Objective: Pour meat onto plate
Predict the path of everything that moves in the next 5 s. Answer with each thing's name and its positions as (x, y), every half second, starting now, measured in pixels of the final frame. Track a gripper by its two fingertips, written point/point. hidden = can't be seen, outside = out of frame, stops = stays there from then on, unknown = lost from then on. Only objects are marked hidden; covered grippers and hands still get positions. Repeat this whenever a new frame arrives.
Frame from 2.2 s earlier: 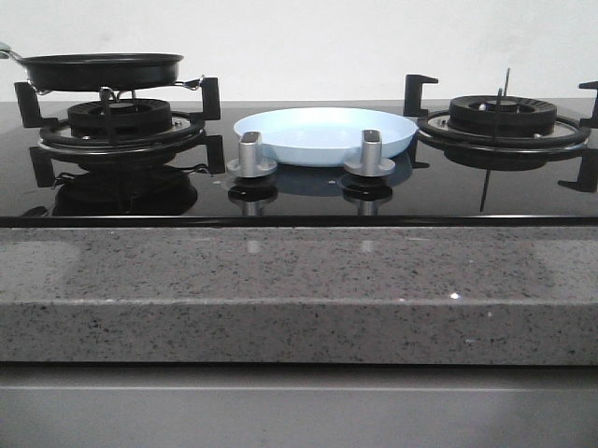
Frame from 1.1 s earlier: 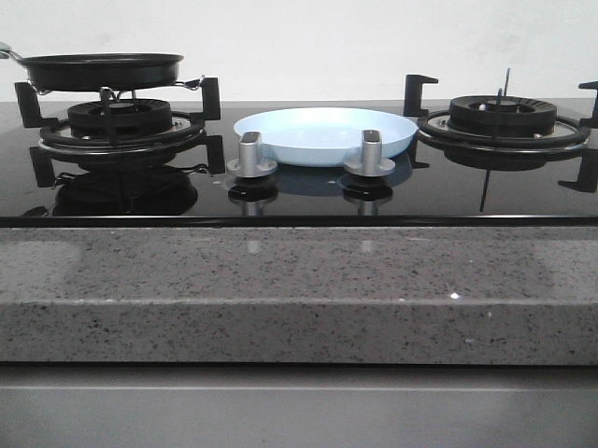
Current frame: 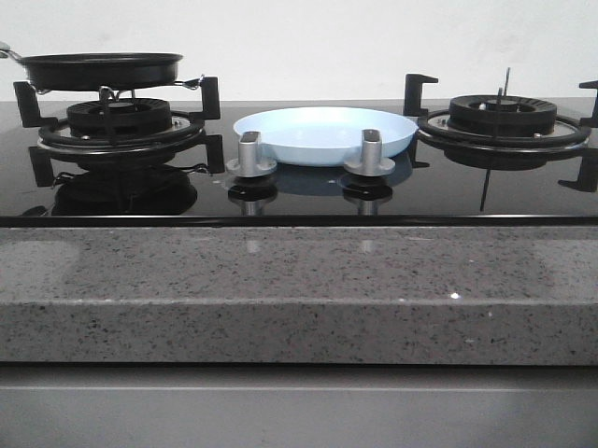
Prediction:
light blue plate: (325, 135) (325, 135) (325, 135) (325, 135) (325, 135) (325, 135) (325, 135) (325, 135) (322, 135) (318, 126) (334, 77)
robot's right gripper: outside outside outside outside outside outside (447, 38)/(515, 46) (386, 82)/(422, 85) (366, 121)/(398, 123) (375, 116)/(377, 116) (399, 50)/(401, 51)

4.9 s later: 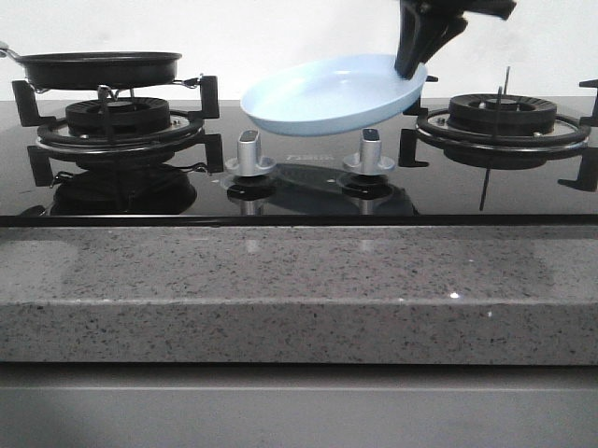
light blue plate: (334, 95) (334, 6) (323, 125) stops
black frying pan: (99, 71) (99, 71) (99, 71) (99, 71) (99, 71) (99, 71) (99, 71) (99, 71) (100, 70) (99, 62) (92, 35)
robot's right gripper: (394, 68)/(396, 69) outside (404, 85)/(407, 86) stops

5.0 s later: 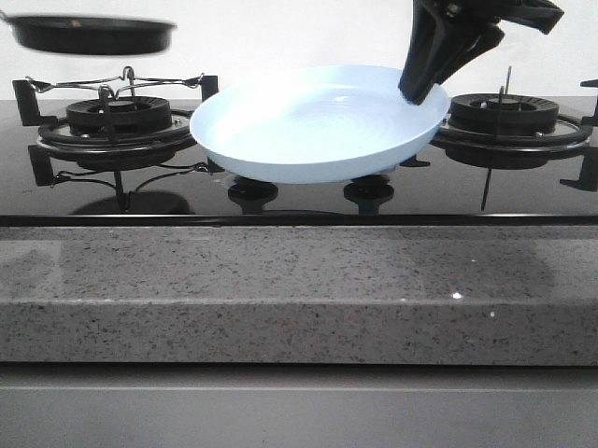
black frying pan: (92, 35) hidden (245, 0) (236, 1) (228, 1) (222, 2) hidden hidden hidden hidden (107, 70)

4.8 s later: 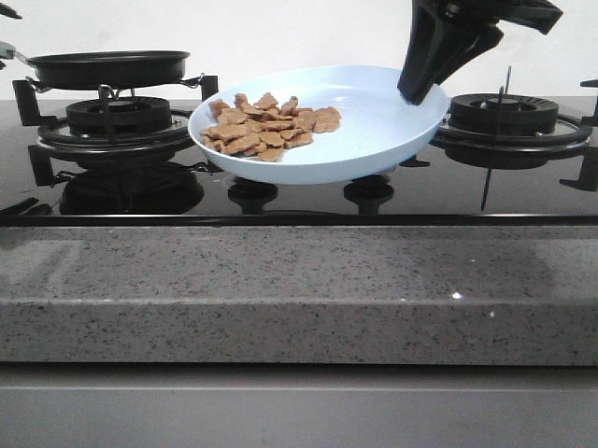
light blue plate: (320, 124) (320, 124) (320, 124) (320, 124) (320, 124) (314, 121) (315, 128) (316, 135) stops
brown meat pieces: (266, 127) (266, 127) (266, 127) (266, 127) (266, 127) (262, 125) (271, 128) (280, 132) stops
robot's right gripper: (400, 85)/(403, 86) (400, 85)/(403, 86) (400, 85)/(403, 86) (400, 85)/(403, 86) (400, 85)/(403, 86) (398, 83)/(401, 84) (391, 60)/(393, 61) (382, 114)/(393, 118) (385, 42)/(393, 46) outside outside

